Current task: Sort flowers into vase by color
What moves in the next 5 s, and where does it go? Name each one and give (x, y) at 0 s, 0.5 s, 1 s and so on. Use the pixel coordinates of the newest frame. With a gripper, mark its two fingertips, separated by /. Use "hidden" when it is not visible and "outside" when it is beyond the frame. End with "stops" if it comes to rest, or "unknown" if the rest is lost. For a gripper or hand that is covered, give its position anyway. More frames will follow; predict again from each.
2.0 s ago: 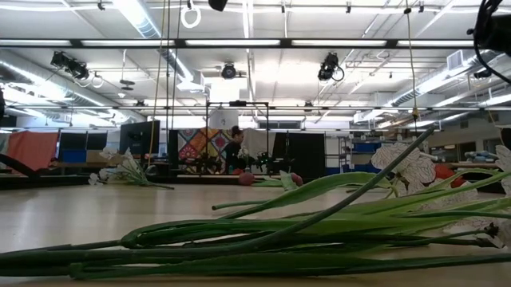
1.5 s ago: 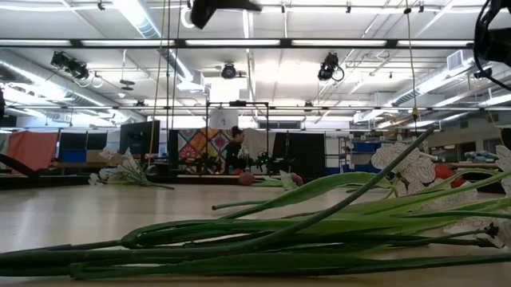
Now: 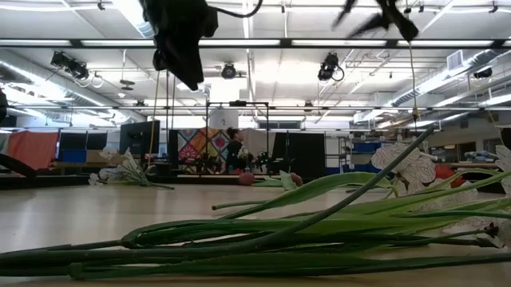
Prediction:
red artificial flower bunch: (419, 179) (419, 179) (419, 179) (411, 179) (397, 177) (359, 99) (309, 6) hidden hidden hidden hidden
robot's left gripper: (195, 89)/(200, 81) (201, 87)/(205, 80) (198, 94)/(204, 88) (193, 98)/(199, 93) (193, 98)/(199, 94) (235, 38)/(238, 25) (196, 21)/(195, 4) (192, 15)/outside stops
robot's right gripper: (334, 35)/(346, 48) (382, 134)/(399, 135) (385, 181)/(402, 178) (395, 199)/(412, 198) (396, 192)/(400, 192) (351, 112)/(352, 113) outside outside outside outside outside

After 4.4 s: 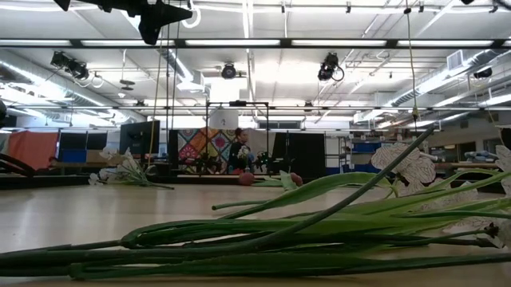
robot's right gripper: outside outside outside outside outside outside outside outside outside/(502, 73) (436, 23)/(434, 39) outside

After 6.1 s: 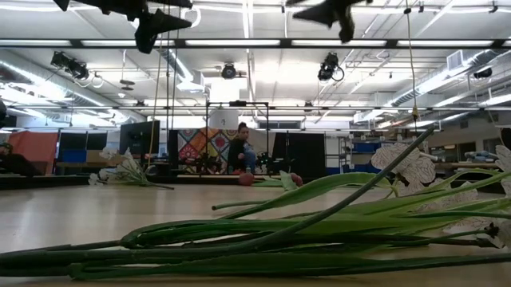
small white flower bunch: (127, 171) (127, 171) (127, 171) (125, 171) (125, 172) (156, 155) (214, 58) (241, 21) (247, 21) (251, 15) (246, 13)
robot's left gripper: (192, 25)/(193, 7) (153, 109)/(168, 101) (129, 169)/(147, 166) (129, 182)/(146, 179) (127, 188)/(132, 188) (158, 159)/(159, 159) (232, 51)/(232, 50) (256, 22)/(256, 21) (257, 33)/(257, 28) (257, 38)/(256, 24) (253, 16)/(253, 15)
robot's right gripper: (287, 9)/(293, 21) (287, 71)/(294, 82) (294, 83)/(300, 96) (295, 82)/(305, 103) (300, 84)/(308, 102) (291, 61)/(293, 75) (276, 18)/(276, 38) outside/(253, 24) (246, 21)/(246, 23) outside/(247, 1) (251, 2)/(254, 15)

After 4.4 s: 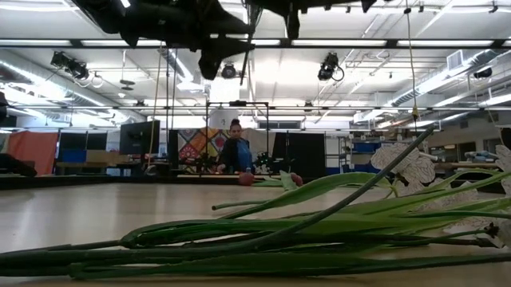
small white flower bunch: (252, 16) (247, 13) (219, 10) hidden hidden hidden hidden hidden (168, 3) (170, 6) hidden
robot's left gripper: (255, 46)/(255, 31) (256, 18)/(256, 17) (224, 0)/(224, 0) outside outside outside outside outside outside outside outside
robot's right gripper: (246, 1)/(247, 3) outside/(247, 3) outside/(303, 7) outside outside outside outside outside stops

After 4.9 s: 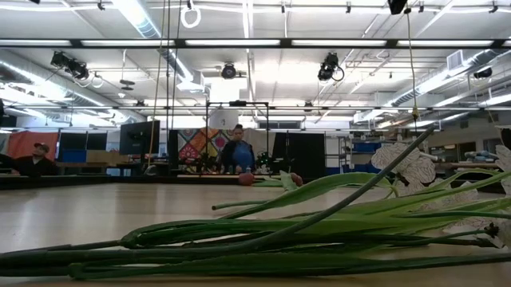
robot's left gripper: outside outside outside outside outside outside outside outside outside (178, 35)/(173, 15) (233, 97)/(229, 80)

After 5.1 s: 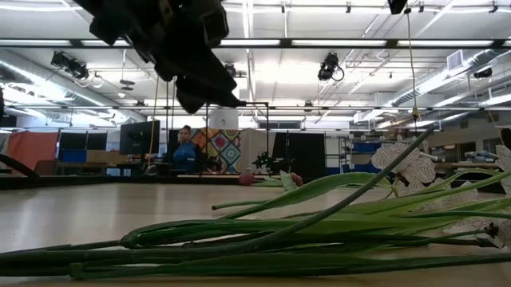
white flower bunch with long green leaves: (319, 223) (319, 223) (319, 223) (316, 223) (326, 222) (343, 212) (339, 175) hidden hidden (192, 14) hidden
robot's left gripper: (236, 104)/(233, 87) (227, 87)/(219, 60) (226, 118)/(206, 87) (224, 216)/(204, 225) (194, 251)/(179, 257) (179, 241)/(177, 242) (166, 157)/(165, 157) outside outside (218, 6)/(218, 6) outside

